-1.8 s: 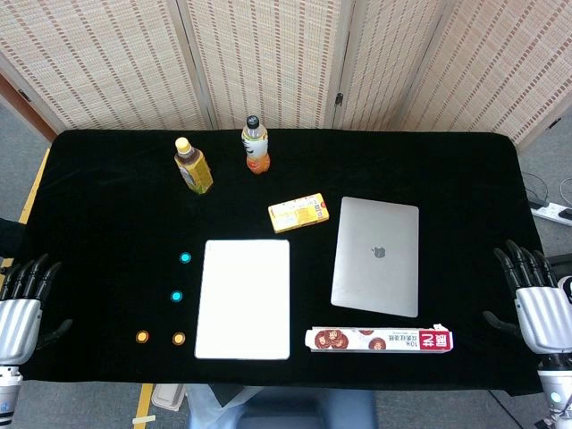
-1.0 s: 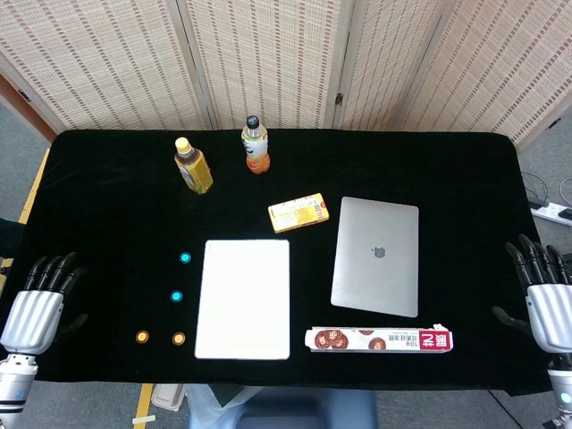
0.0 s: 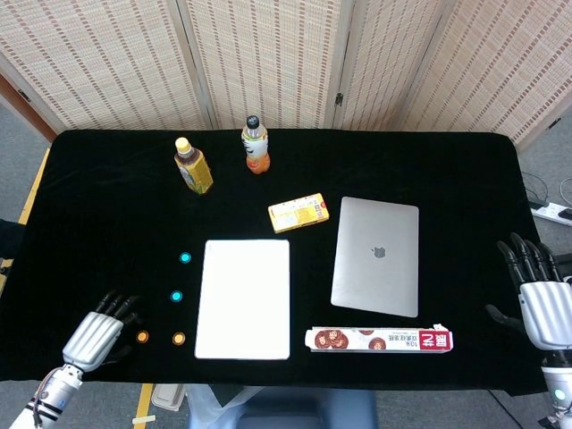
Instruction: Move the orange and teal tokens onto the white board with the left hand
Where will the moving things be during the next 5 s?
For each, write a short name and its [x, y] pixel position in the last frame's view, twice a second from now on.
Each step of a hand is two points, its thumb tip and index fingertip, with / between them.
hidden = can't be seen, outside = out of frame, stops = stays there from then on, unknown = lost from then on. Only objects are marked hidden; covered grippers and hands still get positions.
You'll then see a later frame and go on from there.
orange round token: [142, 337] [142, 337] [142, 337] [143, 335] [144, 333] [149, 323] [175, 316] [217, 310] [231, 304] stops
left hand: [130, 349]/[138, 316] [140, 348]/[147, 322] [140, 344]/[147, 327] [141, 343]/[147, 326] [142, 341]/[149, 324] [147, 332]/[155, 314] [172, 324]/[181, 309] [212, 317]/[225, 303] [211, 315]/[226, 299] [187, 327]/[200, 313] [174, 342]/[186, 326]
right hand: [486, 306]/[499, 242] [489, 308]/[502, 244] [490, 309]/[503, 246] [490, 309]/[504, 246] [491, 310]/[505, 247] [492, 309]/[508, 245] [495, 308]/[511, 244] [499, 308]/[516, 243] [499, 308]/[516, 244] [492, 308]/[507, 243] [485, 309]/[498, 244]

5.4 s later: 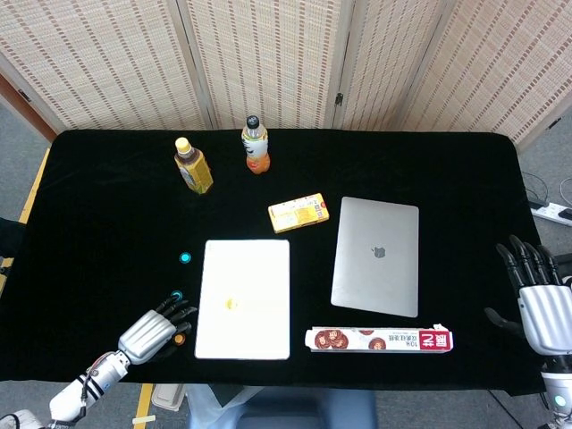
orange round token: [179, 339] [179, 339] [179, 338] [185, 329] [203, 312] [212, 303] stops
left hand: [176, 348]/[189, 332] [174, 346]/[186, 331] [175, 345]/[186, 331] [181, 336]/[192, 322] [200, 318]/[210, 306] [209, 309]/[218, 298] [209, 309]/[218, 297] [192, 306]/[201, 292] [174, 303]/[183, 287] stops
right hand: [485, 309]/[498, 245] [485, 310]/[498, 246] [485, 310]/[498, 246] [486, 310]/[499, 245] [491, 310]/[505, 245] stops

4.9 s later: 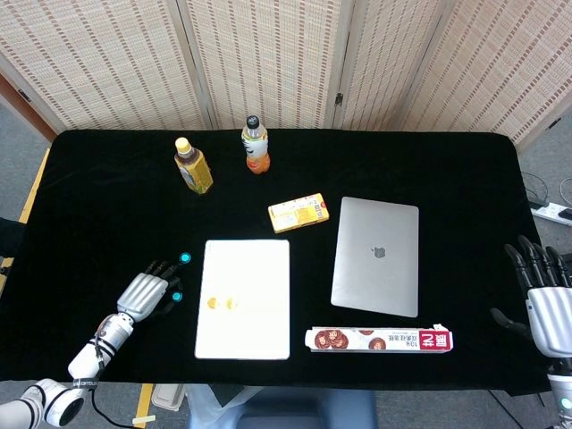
teal round token: [177, 296] [178, 295] [182, 293] [195, 288] [210, 280] [217, 276] stops
teal round token: [185, 257] [185, 257] [185, 257] hidden hidden hidden [185, 257] [185, 257] [185, 258] [186, 259] [209, 265]
left hand: [174, 304]/[181, 289] [175, 303]/[181, 288] [179, 301]/[186, 287] [192, 295]/[199, 282] [208, 288]/[215, 275] [210, 277]/[221, 251] [189, 267]/[195, 248] [185, 265]/[190, 249] [183, 265]/[188, 251] [184, 266]/[189, 252] [206, 273]/[213, 259]
right hand: [492, 310]/[506, 245] [491, 310]/[506, 246] [491, 310]/[506, 245] [494, 310]/[510, 245] [499, 311]/[516, 246] stops

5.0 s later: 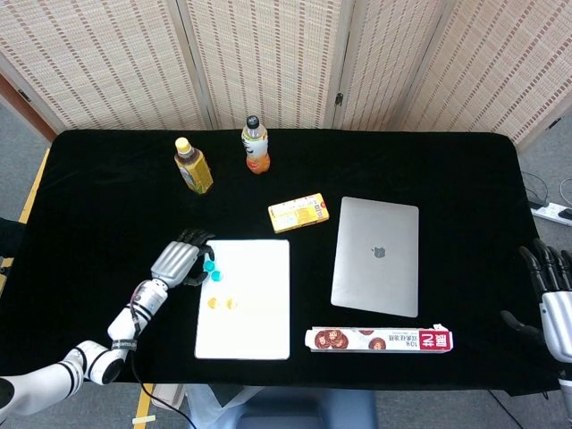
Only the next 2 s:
teal round token: [209, 265] [231, 276] stops
left hand: [206, 273]/[213, 259] [229, 283]/[236, 270] [229, 283]/[236, 270] [220, 278]/[230, 258] [171, 249]/[178, 222]

